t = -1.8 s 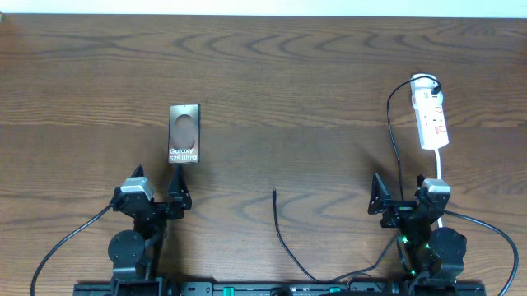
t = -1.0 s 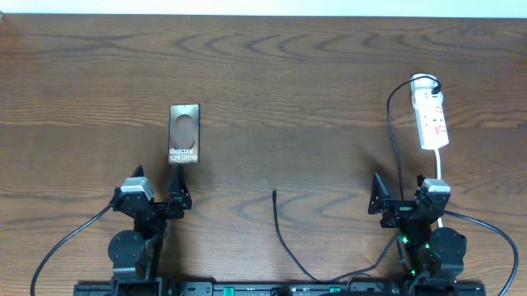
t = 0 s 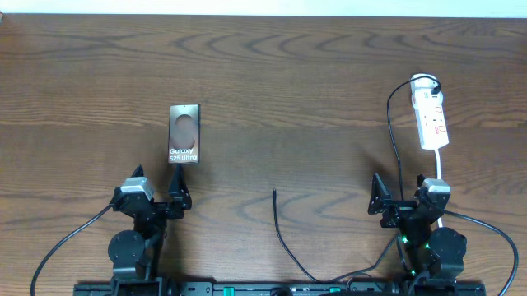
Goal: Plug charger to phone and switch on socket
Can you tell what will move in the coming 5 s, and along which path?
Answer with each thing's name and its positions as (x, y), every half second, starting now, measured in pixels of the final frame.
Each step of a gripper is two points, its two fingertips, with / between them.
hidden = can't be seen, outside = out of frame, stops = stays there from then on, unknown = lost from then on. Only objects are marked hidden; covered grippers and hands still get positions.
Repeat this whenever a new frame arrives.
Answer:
robot's left gripper: (146, 169)/(180, 167) (146, 169)/(180, 167) (146, 169)/(180, 167) (146, 169)/(181, 167) (148, 160)/(185, 163) (133, 90)/(175, 90) (145, 76)/(182, 74) (145, 82)/(188, 80) (143, 92)/(186, 89) (156, 112)/(194, 110) (160, 121)/(196, 118)

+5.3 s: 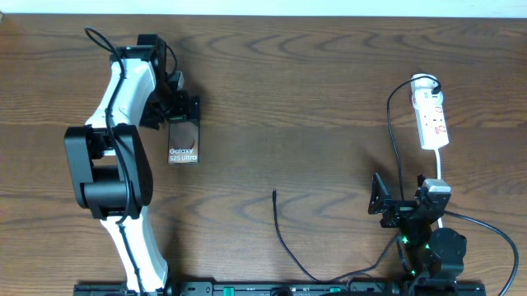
robot's left gripper: (162, 127)/(198, 124) (163, 125)/(198, 122) (160, 124)/(196, 122) (165, 122)/(201, 122) (165, 122)/(201, 122) (167, 134)/(202, 135) stops

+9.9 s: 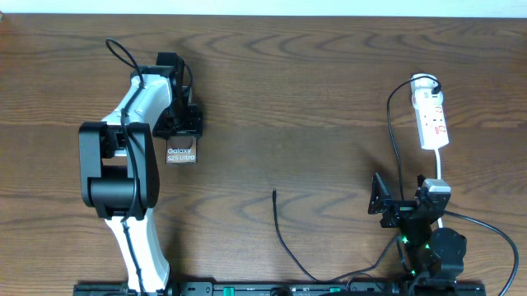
Galaxy S25 Ultra phone: (182, 134) (181, 123) (184, 108) (210, 111) (229, 107) (234, 99) (227, 91) (227, 91) (219, 85) (204, 89) (198, 96)
robot's left gripper: (172, 137)/(197, 136) (170, 126)/(196, 126) (174, 112)/(202, 109) (203, 117)/(225, 106) (226, 118)/(240, 95) (234, 109)/(238, 79) (227, 104)/(227, 71) (227, 104)/(227, 71) (221, 97)/(223, 66) (202, 101)/(207, 72) (191, 108)/(198, 80)
robot's right gripper: (377, 175)/(417, 176) (377, 175)/(417, 176) (377, 175)/(417, 176) (377, 175)/(417, 176) (377, 175)/(417, 176) (377, 175)/(417, 176) (377, 175)/(417, 176) (371, 173)/(410, 169) (365, 153)/(401, 145) (328, 98)/(337, 83) (300, 98)/(303, 102)

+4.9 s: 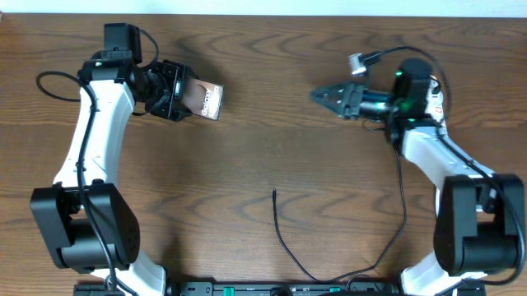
Galaxy S25 Ultra phone: (195, 95) (210, 99) (224, 102) (241, 108) (253, 111) (257, 113) (259, 114) (260, 114) (260, 114) (260, 114) (267, 113)
robot's left gripper: (190, 108)/(196, 79) (201, 111)/(207, 82) (220, 115)/(227, 86) (236, 120)/(244, 92) (245, 123)/(253, 95) (249, 125)/(257, 96) (250, 126)/(259, 97) (251, 126)/(259, 98) (251, 126)/(259, 97) (250, 127)/(260, 97) (253, 130)/(264, 94)
robot's right gripper: (311, 94)/(313, 98) (262, 114)/(267, 114) (252, 118)/(259, 117) (253, 117)/(260, 117) (253, 115)/(261, 115) (249, 117)/(257, 117) (251, 115)/(257, 115) (253, 115)/(256, 115) (255, 115)/(255, 115) (255, 115)/(255, 115) (263, 112)/(264, 112)

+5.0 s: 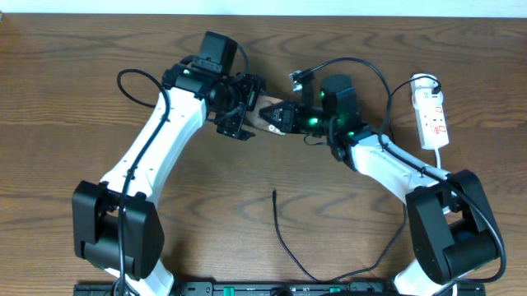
Galaxy S25 Ultra phone: (267, 113) (285, 99) (274, 85) (260, 77) (253, 73) (247, 75) (244, 78) stops
robot's left gripper: (253, 130)/(264, 94) (225, 116)/(238, 81) (207, 84)/(220, 51) (214, 70)/(219, 40) (224, 76)/(224, 44) (232, 72)/(234, 42) (232, 71)/(235, 41) (236, 64)/(238, 50) (239, 62)/(241, 53) stops
robot's right gripper: (263, 112)/(264, 112) (290, 99)/(290, 99) (278, 83)/(278, 83) (271, 77)/(271, 78) (261, 75)/(261, 76) (255, 77)/(254, 78) (248, 80)/(248, 81) stops

